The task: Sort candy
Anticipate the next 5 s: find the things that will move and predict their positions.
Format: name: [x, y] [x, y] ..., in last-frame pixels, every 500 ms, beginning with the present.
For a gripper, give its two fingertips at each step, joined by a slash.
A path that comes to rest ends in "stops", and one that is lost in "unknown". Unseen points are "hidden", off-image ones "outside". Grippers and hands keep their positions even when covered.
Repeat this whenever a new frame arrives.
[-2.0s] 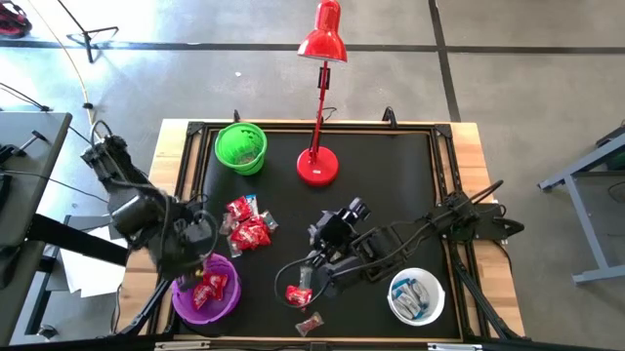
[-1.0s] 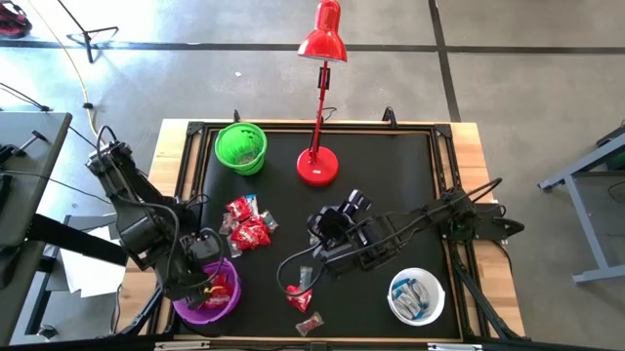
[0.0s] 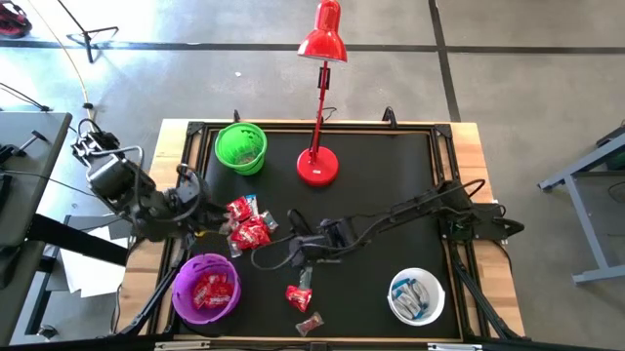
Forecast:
left gripper: [215, 231]/[225, 208] [207, 209]/[211, 192] [202, 201]/[203, 190] [205, 207]/[208, 192] [208, 214]/[213, 194] [223, 214]/[228, 193] [235, 214]/[242, 192] [238, 215]/[245, 193] [240, 217]/[247, 195] stops
right gripper: [300, 259]/[295, 236] [299, 276]/[295, 253] [304, 283]/[299, 260] [309, 262]/[304, 239] [313, 242]/[309, 217] [313, 215]/[311, 190] [312, 191]/[311, 167] [312, 182]/[312, 158] [315, 177]/[315, 153] stops

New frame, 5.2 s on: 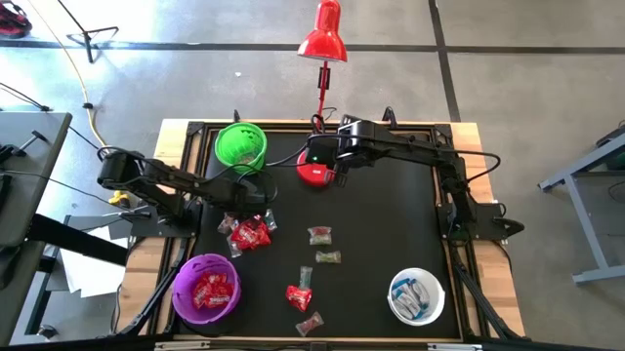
red candy packet: hidden hidden hidden hidden hidden [195, 272] [194, 276] [209, 282] [220, 284] stops
left gripper: [242, 215]/[247, 200] [245, 212]/[247, 206] [246, 204]/[248, 199] [247, 197]/[249, 192] [226, 224]/[229, 219] [199, 259]/[204, 255] [188, 277]/[194, 273] [186, 284]/[198, 270] [199, 269]/[215, 247] [221, 242]/[236, 219] [238, 238]/[250, 215]
right gripper: [316, 174]/[317, 149] [316, 174]/[317, 149] [317, 173]/[318, 148] [317, 172]/[318, 147] [317, 190]/[316, 166] [317, 213]/[314, 189] [319, 232]/[314, 207] stops

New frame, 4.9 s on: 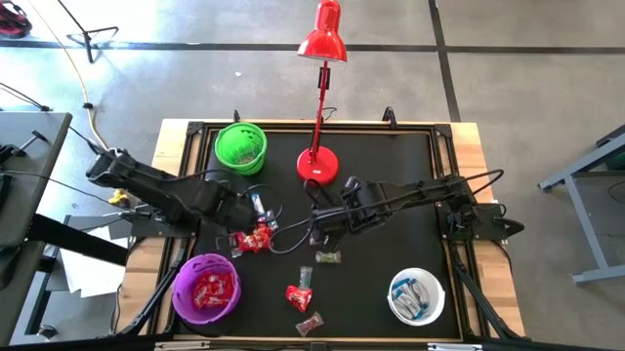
red candy packet: [246, 238] [248, 238] [250, 236] [253, 234] [253, 234] [251, 235] [252, 234] [255, 234] [256, 240] [253, 251] [249, 261]
left gripper: [237, 237]/[249, 214] [241, 240]/[253, 218] [241, 236]/[252, 217] [241, 233]/[252, 215] [242, 231]/[249, 220] [245, 229]/[249, 224] [248, 227]/[252, 222] [248, 226]/[253, 221] [241, 234]/[248, 227] [229, 247]/[240, 234] [217, 259]/[232, 241]

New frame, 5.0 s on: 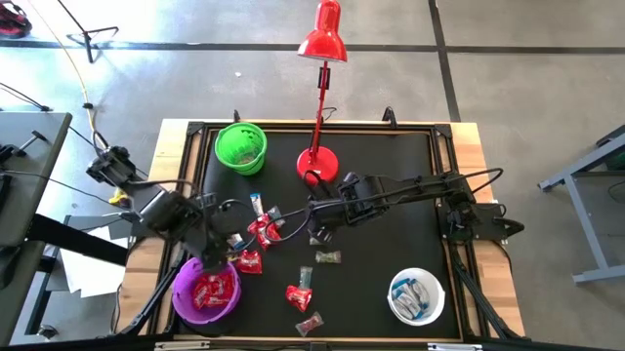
red candy packet: [249, 261] [249, 261] [249, 261] [249, 261] [249, 261] [247, 264] [247, 263] [251, 256] [250, 251] [250, 244] [247, 238]
left gripper: [217, 259]/[232, 241] [231, 248]/[246, 228] [241, 249]/[256, 229] [244, 255]/[260, 236] [246, 259]/[263, 241] [245, 262]/[261, 246] [247, 259]/[257, 250] [252, 253]/[257, 248] [251, 246]/[256, 241] [250, 239]/[255, 234] [243, 235]/[247, 230]
right gripper: [317, 229]/[312, 205] [318, 229]/[313, 205] [320, 230]/[315, 206] [324, 227]/[319, 203] [331, 221]/[326, 197] stops

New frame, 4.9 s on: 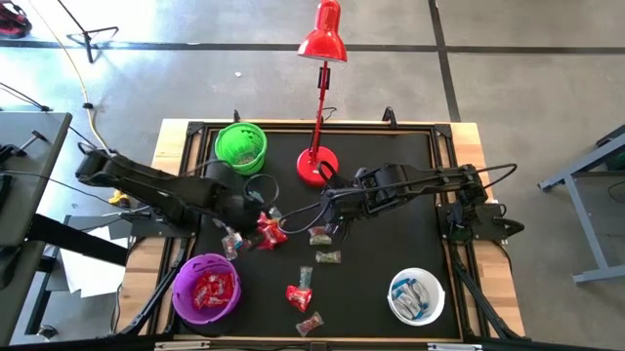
red candy packet: [248, 234] [245, 253] [194, 286] [204, 289] stops
left gripper: [245, 231]/[250, 226] [232, 249]/[237, 244] [190, 279]/[197, 276] [191, 288]/[208, 276] [205, 276]/[225, 258] [237, 234]/[250, 213] [266, 238]/[275, 216] [275, 243]/[284, 221] [272, 237]/[279, 216] stops
right gripper: [331, 221]/[326, 197] [331, 220]/[326, 196] [331, 219]/[326, 195] [331, 219]/[326, 194] [331, 218]/[326, 194] [331, 219]/[326, 195] [344, 224]/[339, 200] [372, 202]/[367, 177] [377, 200]/[372, 175] stops

